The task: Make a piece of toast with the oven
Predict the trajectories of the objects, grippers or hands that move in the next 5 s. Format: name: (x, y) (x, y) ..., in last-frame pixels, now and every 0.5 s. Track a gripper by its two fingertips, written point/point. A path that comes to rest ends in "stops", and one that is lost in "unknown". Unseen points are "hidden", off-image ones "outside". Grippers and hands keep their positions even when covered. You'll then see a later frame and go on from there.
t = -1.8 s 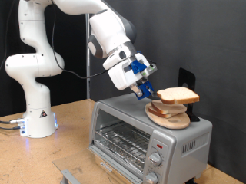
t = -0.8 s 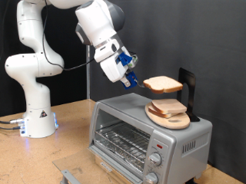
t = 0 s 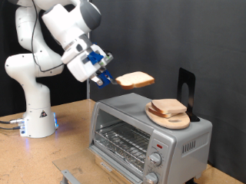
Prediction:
slice of white bread: (135, 80) (115, 85) (109, 89) (88, 115) (81, 131) (84, 141) (101, 135) (115, 136) (121, 136) (125, 135) (129, 133)
spatula with blue grip block: (110, 80) (90, 82) (84, 86) (65, 108) (58, 123) (59, 132) (72, 129) (86, 128) (93, 125) (93, 122) (93, 119)
gripper: (102, 83)/(106, 79) (82, 86)/(88, 81) (76, 90)/(82, 84) (55, 109)/(63, 104) (46, 133)/(55, 128) (51, 136)/(58, 130) (65, 132)/(69, 126) (83, 131)/(84, 126) (89, 130)/(88, 125) (84, 124)/(82, 119) (87, 119)/(86, 114)

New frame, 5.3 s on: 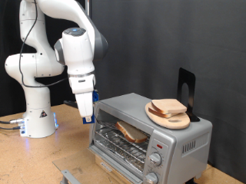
slice of white bread: (131, 132) (130, 135) stops
spatula with blue grip block: (93, 117) (83, 119) (72, 119) (67, 116) (64, 105) (69, 96) (91, 84) (110, 79) (125, 80) (131, 88) (128, 95)
gripper: (89, 120)/(88, 114) (80, 123)/(80, 117) (70, 124)/(72, 117) (59, 119)/(63, 112) (56, 108)/(60, 102) (58, 102)/(62, 96) (86, 88)/(87, 83) (106, 83)/(106, 80) (123, 82)/(122, 79) (129, 92)/(128, 89) (124, 99)/(123, 95)

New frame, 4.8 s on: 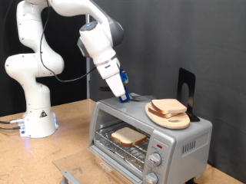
gripper: (124, 98)/(123, 94) (124, 100)/(123, 94) (124, 100)/(123, 95) (128, 96)/(125, 93) (129, 83)/(127, 79) (123, 77)/(120, 73) (99, 88)/(99, 83) (92, 88)/(95, 80) (65, 86)/(74, 75) (59, 86)/(71, 72) (45, 83)/(64, 65)

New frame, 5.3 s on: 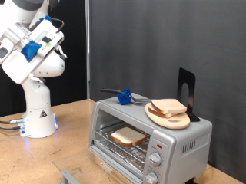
gripper: (46, 81)/(64, 61) (38, 95)/(59, 79) (43, 91)/(59, 72) (35, 102)/(52, 81) (33, 103)/(47, 80) (22, 132)/(40, 111) (25, 143)/(41, 120) (26, 141)/(38, 117) (34, 159)/(48, 138) (47, 165)/(61, 146) (45, 171)/(60, 152)

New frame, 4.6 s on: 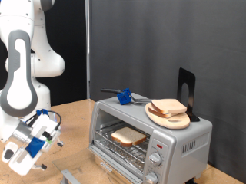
glass toaster oven door: (93, 172) (93, 172) (96, 166) (98, 160) (100, 153) (110, 142) (117, 140) (120, 140) stops
gripper: (47, 166)/(61, 147) (46, 171)/(61, 152) (57, 169)/(70, 149) (66, 154)/(76, 134) (72, 134)/(79, 113) (85, 120)/(91, 98) (98, 109)/(106, 88) (86, 109)/(97, 89) (78, 110)/(86, 89) (80, 114)/(87, 92) (83, 121)/(88, 97)

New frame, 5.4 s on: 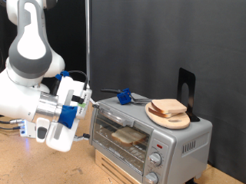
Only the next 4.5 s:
gripper: (89, 135)/(98, 109) (94, 132)/(99, 105) (102, 153)/(109, 124) (105, 152)/(109, 123) (113, 179)/(117, 149) outside/(114, 175) outside/(110, 180) outside/(109, 174) outside/(118, 179) outside/(132, 179)

